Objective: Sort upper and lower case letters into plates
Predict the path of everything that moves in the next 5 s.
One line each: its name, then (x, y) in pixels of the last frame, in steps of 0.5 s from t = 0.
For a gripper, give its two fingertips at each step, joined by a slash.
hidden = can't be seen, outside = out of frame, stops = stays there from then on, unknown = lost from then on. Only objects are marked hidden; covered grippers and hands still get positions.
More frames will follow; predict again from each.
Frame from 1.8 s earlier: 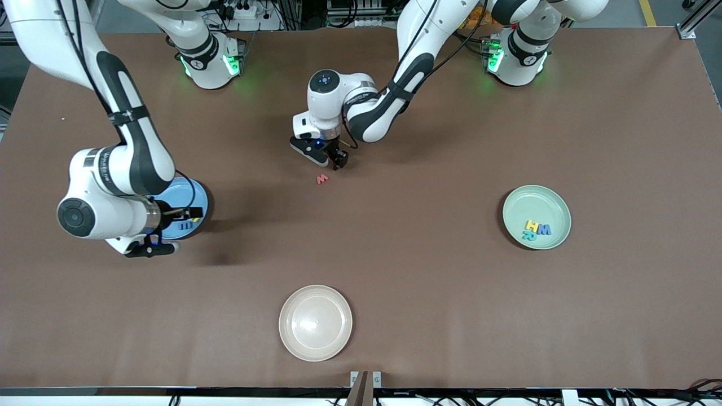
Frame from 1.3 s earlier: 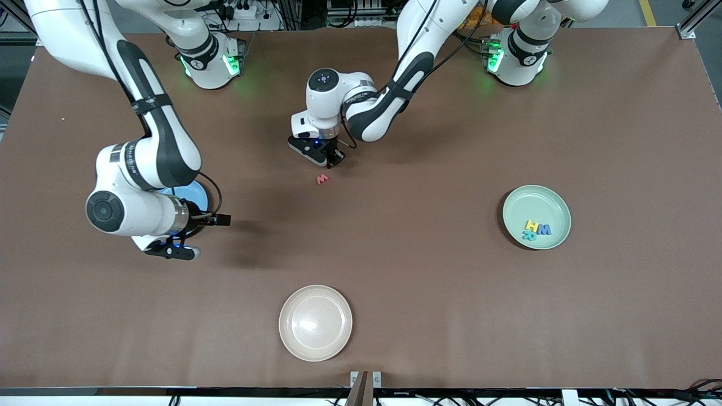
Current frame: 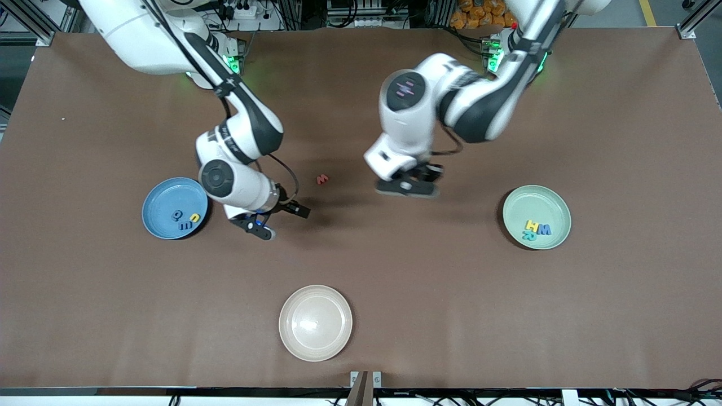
red uppercase letter Q: hidden hidden hidden (551, 196) (545, 202) (539, 207) stops
robot's left gripper: (407, 186)/(419, 187) (479, 199)/(493, 201) (528, 197)/(541, 199) (549, 200)/(562, 202) (534, 211)/(568, 217) (549, 198)/(595, 205) (565, 178)/(613, 183) (569, 171)/(619, 176) (565, 170)/(613, 175) (572, 171)/(620, 175) (575, 168)/(623, 172)
robot's right gripper: (280, 200)/(305, 212) (302, 188)/(319, 210) (308, 176)/(323, 198) (314, 170)/(329, 193) (314, 169)/(328, 192) (313, 170)/(327, 192) (316, 172)/(328, 191) stops

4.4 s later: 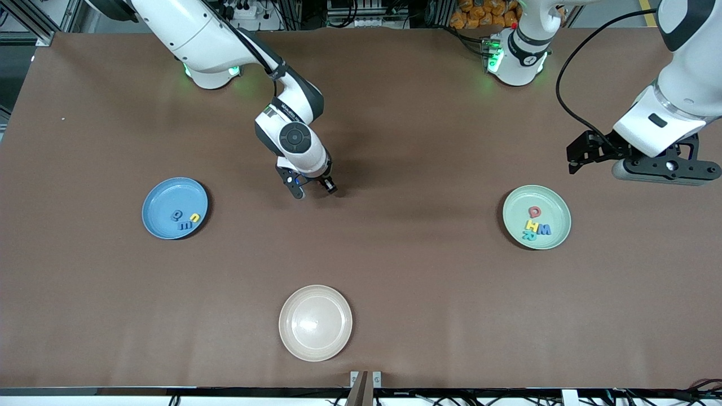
robot's right gripper: (319, 173)/(329, 187) (319, 173)/(329, 186) (319, 174)/(325, 181) (316, 176)/(321, 182) (290, 180)/(296, 186) (228, 195)/(235, 200) (174, 204)/(182, 207) (162, 207)/(170, 210) (151, 204)/(175, 213) (112, 207)/(147, 216) (71, 198)/(113, 204)

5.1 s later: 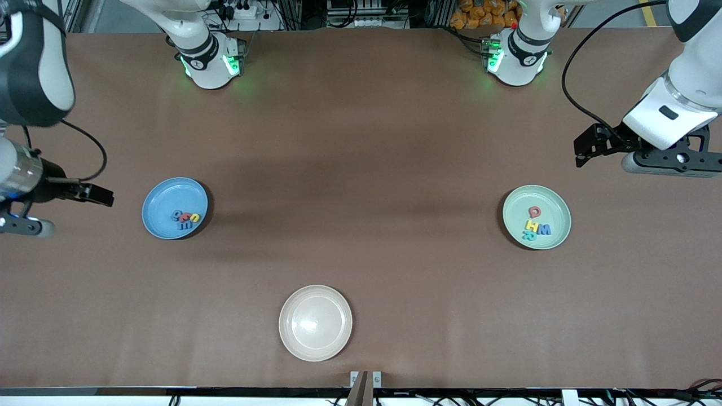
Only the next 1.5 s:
robot's right gripper: (68, 195)/(110, 201) (53, 172)/(96, 177) (49, 168)/(93, 173) (45, 166)/(89, 171)

